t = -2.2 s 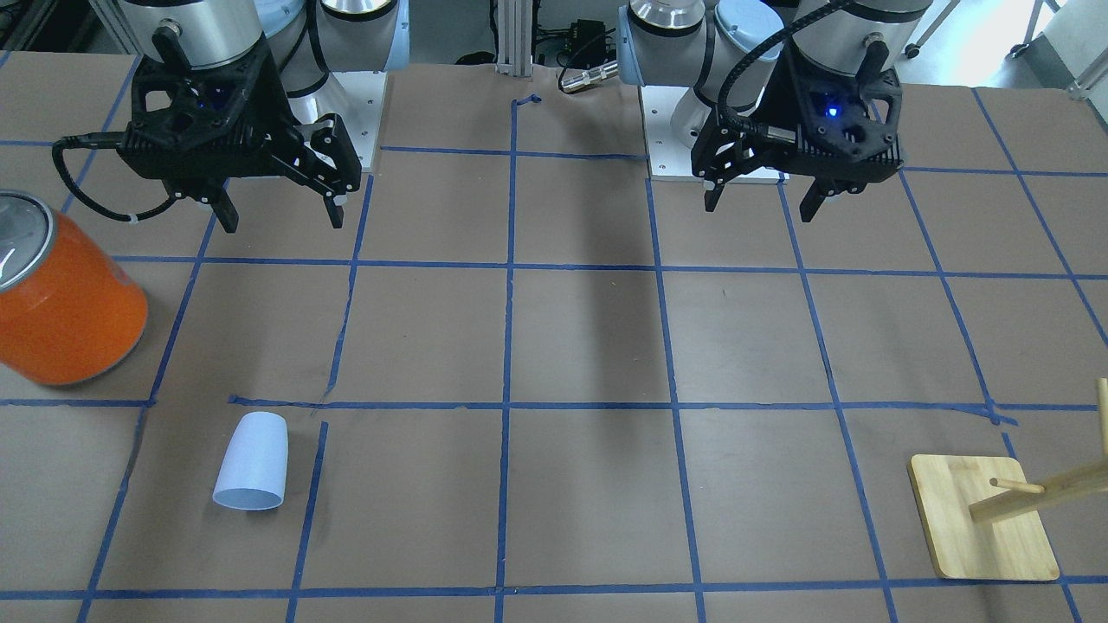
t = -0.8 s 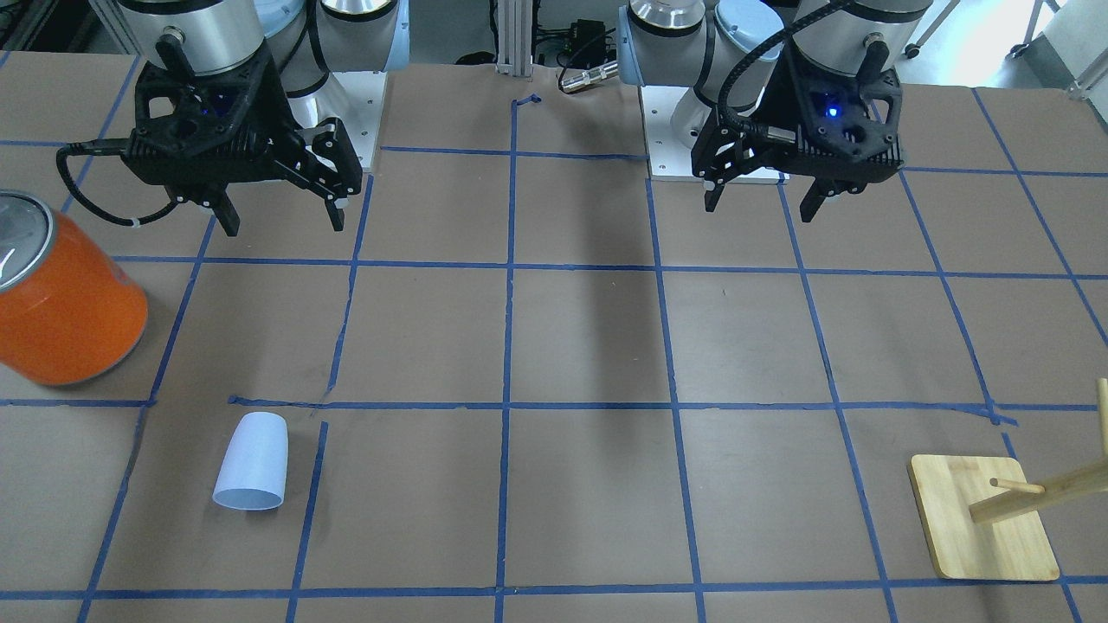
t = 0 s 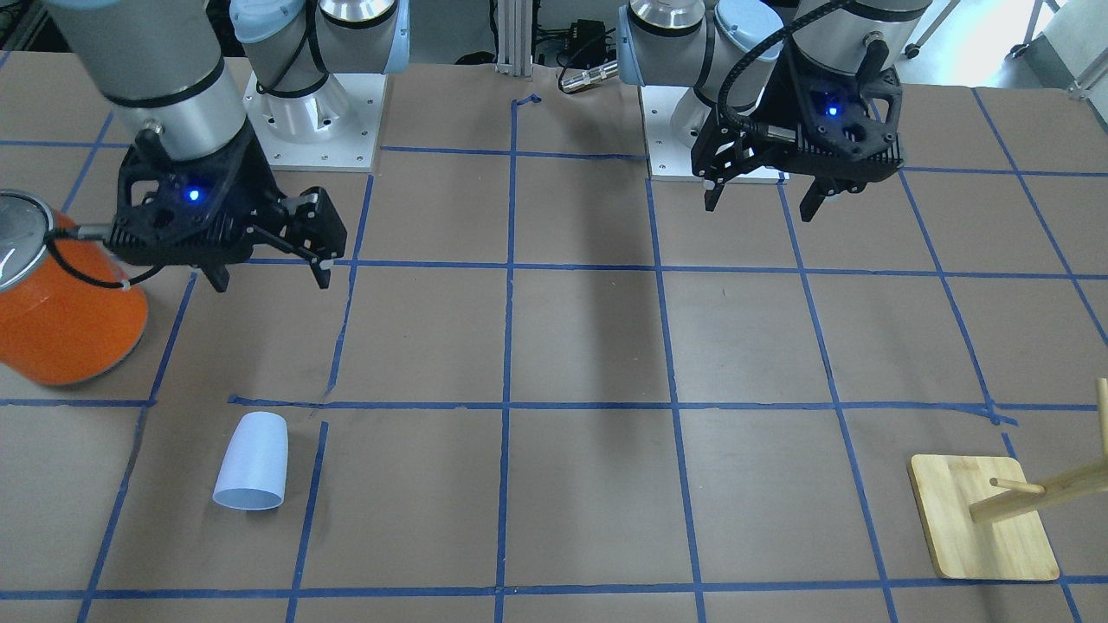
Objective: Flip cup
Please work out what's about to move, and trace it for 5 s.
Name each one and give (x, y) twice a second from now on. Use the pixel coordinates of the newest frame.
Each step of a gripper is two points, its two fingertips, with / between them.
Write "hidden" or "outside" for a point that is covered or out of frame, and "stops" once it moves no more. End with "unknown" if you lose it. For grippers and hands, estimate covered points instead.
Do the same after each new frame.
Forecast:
light blue cup: (253, 462) (253, 462) (252, 463) (251, 464) (249, 465) (339, 455) (442, 442) (536, 430) (542, 428) stops
robot's right gripper: (291, 345)/(202, 344) (271, 427)/(192, 426) (291, 464)/(222, 467) (289, 466)/(226, 469) (304, 467)/(246, 474) (426, 447)/(374, 480) (530, 416)/(503, 463) (543, 411)/(541, 459) (542, 406)/(544, 455) (541, 392)/(541, 450) (528, 321)/(524, 382)

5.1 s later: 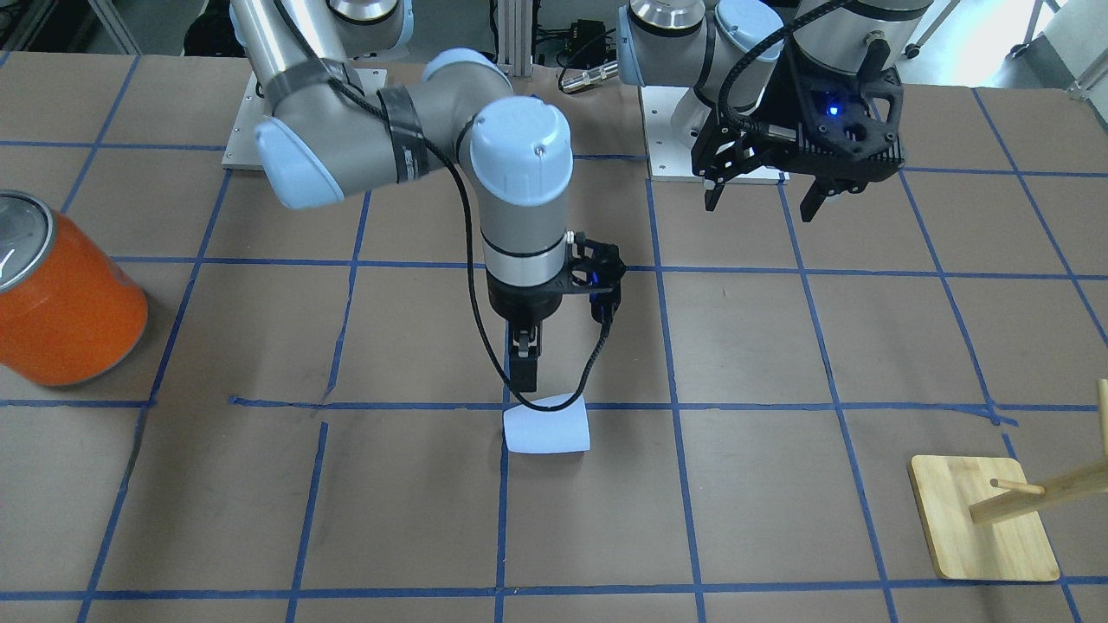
light blue cup: (547, 424) (547, 424) (547, 424) (547, 424) (547, 424) (545, 423) (543, 421) (550, 427) (571, 442) (605, 457) (687, 466)
robot's left gripper: (798, 214)/(711, 204) (752, 251)/(674, 235) (699, 352)/(638, 337) (640, 400)/(592, 385) (604, 410)/(562, 402) (575, 418)/(536, 415) (546, 420)/(531, 424) (537, 426)/(535, 427) (552, 446)/(550, 447) (608, 457)/(605, 457) (698, 449)/(694, 449)
robot's right gripper: (523, 298)/(518, 360) (495, 199)/(471, 257) (416, 188)/(353, 238) (326, 159)/(223, 183) (325, 162)/(222, 166) (319, 187)/(221, 186) (310, 202)/(215, 200) stops

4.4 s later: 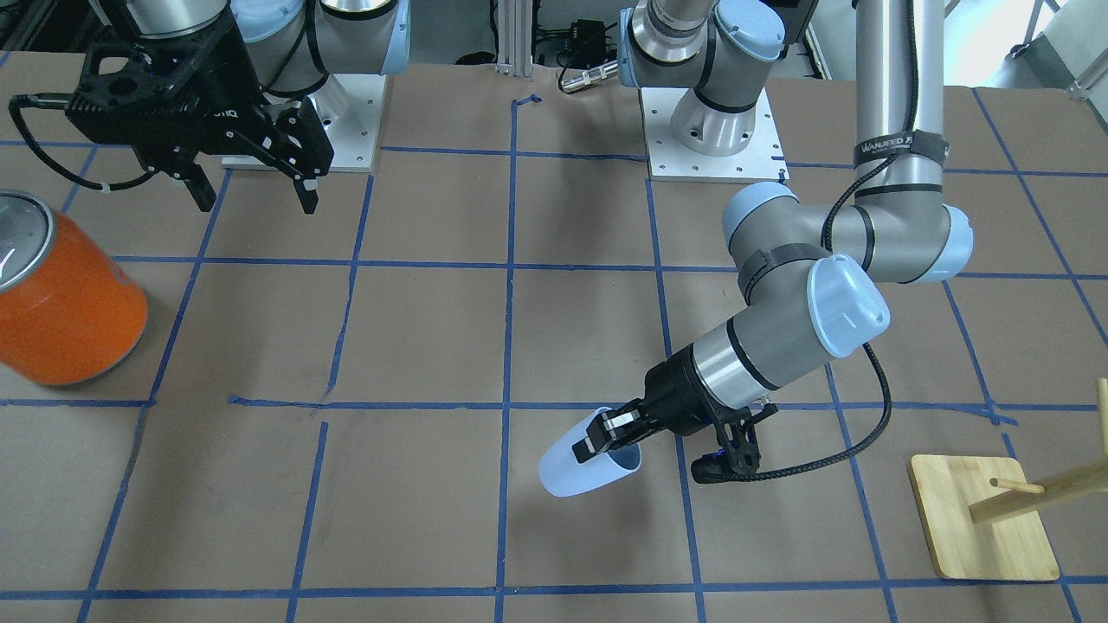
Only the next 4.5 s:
light blue cup: (589, 455) (671, 464) (753, 473) (799, 492) (805, 506) stops
robot's left gripper: (594, 456)/(592, 457) (680, 449)/(676, 449) (775, 465)/(771, 465) (798, 491)/(794, 490) (784, 498)/(780, 497) (799, 493)/(754, 480) (811, 395)/(731, 373) (767, 246)/(680, 233) (792, 184)/(702, 174) (799, 198)/(711, 190)

